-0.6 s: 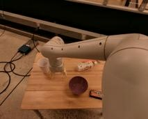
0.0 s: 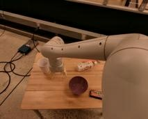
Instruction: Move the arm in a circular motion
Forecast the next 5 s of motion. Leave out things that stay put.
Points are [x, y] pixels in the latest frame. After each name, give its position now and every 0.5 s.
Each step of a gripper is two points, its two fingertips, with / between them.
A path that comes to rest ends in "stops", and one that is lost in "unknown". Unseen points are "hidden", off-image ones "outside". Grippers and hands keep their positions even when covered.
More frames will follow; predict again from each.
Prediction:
robot's right gripper: [53, 78]/[67, 77] [53, 78]/[67, 77] [53, 78]/[67, 77] [53, 78]/[67, 77] [54, 80]/[68, 79] [63, 83]/[77, 84] [76, 78]/[90, 81] [82, 68]/[95, 70] [76, 59]/[89, 60] [66, 58]/[78, 57] [57, 64]/[69, 63]

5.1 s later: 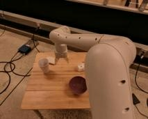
robot's right gripper: [56, 66]/[68, 64] [57, 74]/[71, 73] [68, 81]/[81, 82] [81, 78]/[95, 81] [88, 69]/[101, 72] [78, 61]/[90, 62] [64, 63]/[77, 62] [57, 71]/[69, 69] [60, 80]/[73, 78] [69, 79]/[82, 79] [72, 71]/[85, 72]

